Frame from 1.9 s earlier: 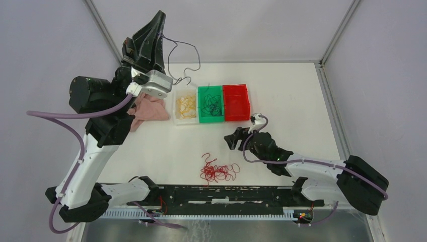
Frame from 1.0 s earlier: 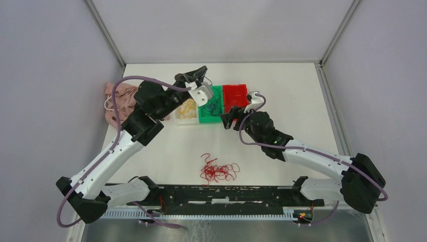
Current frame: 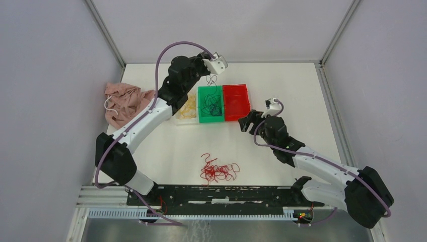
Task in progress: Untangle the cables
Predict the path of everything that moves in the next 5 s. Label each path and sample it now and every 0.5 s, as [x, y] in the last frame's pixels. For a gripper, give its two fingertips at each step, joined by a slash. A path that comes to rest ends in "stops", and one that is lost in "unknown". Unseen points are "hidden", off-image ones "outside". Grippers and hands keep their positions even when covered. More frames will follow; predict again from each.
black cable: [212, 94] [212, 100] [212, 106] stops
red cable with hooked end: [216, 170] [216, 170] [216, 170] [216, 170] [216, 170] [216, 170] [216, 170] [215, 169] [215, 167] [214, 164] [205, 153]
long thin red cable: [221, 172] [221, 172] [221, 172] [221, 172] [221, 172] [221, 172] [221, 172] [221, 171] [220, 170] [219, 167] [208, 159]
short thin red cable: [219, 172] [219, 172] [219, 172] [219, 172] [219, 172] [219, 172] [219, 172] [219, 171] [218, 170] [217, 167] [208, 159]
robot's left gripper: [206, 53]/[206, 53] [213, 68]/[213, 68] [214, 87]/[214, 87] [211, 90]/[215, 101] [205, 91]/[209, 105] [207, 85]/[212, 97] [198, 85]/[204, 101] [186, 82]/[195, 102] [183, 89]/[193, 109] [181, 100]/[190, 120] [191, 124]/[194, 145]
robot's right gripper: [239, 119]/[252, 120] [245, 116]/[258, 118] [251, 114]/[264, 117] [251, 116]/[263, 119] [245, 116]/[257, 118] [238, 125]/[248, 126] [223, 147]/[232, 144] [215, 164]/[221, 152] [216, 165]/[217, 154] [211, 152]/[211, 152] [207, 145]/[207, 145]

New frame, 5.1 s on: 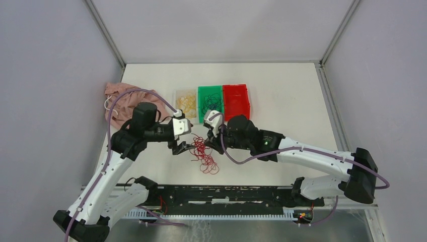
red cable with hooked end: [202, 151] [196, 151] [194, 155] [198, 143] [200, 135] [195, 136] [203, 125] [209, 111] [199, 91] [197, 95] [202, 101]
long thin red cable: [206, 156] [198, 156] [194, 158] [197, 145] [200, 137] [193, 140] [200, 140] [210, 150] [206, 158] [204, 162] [204, 162]
short thin red cable: [206, 157] [198, 158] [194, 160] [198, 148] [200, 140] [194, 142] [201, 144] [211, 154] [207, 159] stops
robot's left gripper: [193, 127]/[196, 146] [197, 132]/[198, 137] [200, 135]/[200, 140] [200, 129]/[200, 129] [204, 117]/[204, 117] [208, 117]/[208, 117] [209, 106]/[209, 106] [205, 88]/[205, 88] [188, 51]/[188, 51] [196, 66]/[196, 66] [205, 79]/[205, 79]
robot's right gripper: [204, 143]/[204, 143] [200, 144]/[200, 144] [197, 144]/[197, 144] [200, 143]/[206, 135] [211, 125]/[218, 119] [193, 129]/[200, 123] [196, 131]/[202, 129] [211, 139]/[215, 139] [219, 144]/[226, 143] [208, 123]/[217, 112] [216, 113]/[228, 108]

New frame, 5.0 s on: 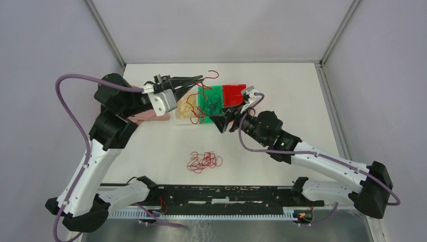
red cable with hooked end: [201, 100] [219, 108] [237, 99] [238, 95] [236, 104] stops
robot's left gripper: [204, 77]/[204, 77] [232, 84]/[232, 84] [245, 84]/[245, 84] [252, 66]/[252, 66] [246, 78]/[246, 78] [238, 91]/[238, 92] [237, 91]/[236, 106] [228, 87]/[226, 107] [193, 108]/[196, 129] [190, 131]/[192, 149] [198, 142]/[198, 157]
robot's right gripper: [211, 114]/[223, 108] [260, 114]/[274, 118] [266, 119]/[279, 124] [268, 120]/[281, 125] [269, 121]/[282, 126] [271, 122]/[284, 127] [271, 121]/[285, 127] [249, 124]/[262, 125] [203, 157]/[211, 151] [206, 157]/[214, 152] [214, 154]/[223, 150]

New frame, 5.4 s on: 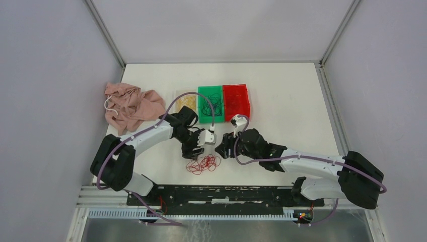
long thin red cable: [204, 164] [204, 151] [204, 137] [205, 126] [208, 118] [206, 107] [197, 94] [188, 82] [139, 96] [124, 100] [142, 93]
short thin red cable: [205, 164] [204, 153] [204, 143] [205, 138] [210, 146] [214, 151] [215, 146] [216, 142] [170, 146] [151, 150] [158, 152]
robot's left gripper: [198, 148]/[197, 160] [198, 152]/[198, 152] [204, 112]/[204, 112] [207, 111]/[207, 111] [204, 90]/[204, 90] [200, 63]/[200, 63] [173, 24]/[173, 24] outside outside outside outside
robot's right gripper: [215, 149]/[224, 145] [225, 138]/[232, 137] [216, 134]/[227, 128] [199, 127]/[208, 116] [197, 128]/[206, 119] [195, 130]/[203, 123] [206, 139]/[214, 135] [210, 143]/[218, 139] [212, 144]/[222, 140] [198, 144]/[208, 137] [170, 142]/[176, 127]

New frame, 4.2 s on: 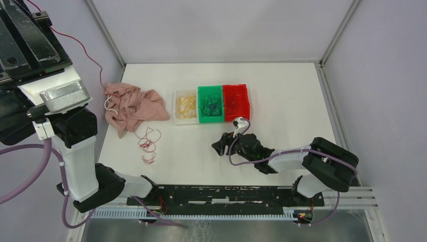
long thin red cable: [115, 104] [132, 97] [150, 90] [182, 75] [187, 80] [189, 82] [194, 96] [209, 115] [220, 126] stops
short thin red cable: [148, 148] [154, 151] [161, 153] hidden [205, 143] [204, 144] [206, 142] [209, 142] stops
robot's left gripper: outside outside outside outside [166, 13]/[166, 13] [170, 17]/[170, 17] [175, 29]/[175, 29] [207, 95]/[207, 95] [210, 112]/[210, 113] [211, 114]/[213, 123] [209, 109]/[211, 113]
robot's right gripper: [212, 144]/[222, 141] [179, 144]/[187, 132] [166, 141]/[172, 126] [173, 136]/[180, 126] [201, 130]/[211, 120] [196, 134]/[207, 122] [200, 112]/[201, 111] [205, 114]/[205, 114] stops

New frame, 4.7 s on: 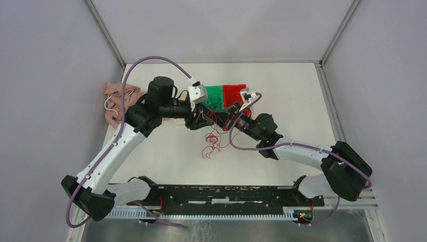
long thin red cable: [220, 126] [217, 124] [215, 121] [210, 111] [201, 90] [193, 68] [191, 60] [192, 61] [191, 58] [184, 54] [197, 61]
short thin red cable: [211, 146] [210, 143] [208, 140] [205, 138] [199, 135] [193, 133] [197, 141] [203, 146] [204, 146] [205, 149] [205, 150]
robot's left gripper: [212, 113]/[214, 123] [209, 108]/[209, 108] [211, 101]/[211, 101] [208, 90]/[208, 90] [203, 70]/[203, 70] [187, 28]/[187, 28] [173, 10]/[173, 10] [179, 19]/[179, 19] [178, 15]/[178, 15] outside [185, 19]/[185, 19]
robot's right gripper: [207, 113]/[207, 113] [207, 114]/[207, 114] [201, 118]/[204, 115] [202, 119]/[204, 118] [205, 129]/[207, 127] [200, 143]/[205, 139] [205, 148]/[212, 143] [203, 140]/[212, 126] [194, 139]/[201, 132] [205, 146]/[213, 142] [210, 132]/[223, 126]

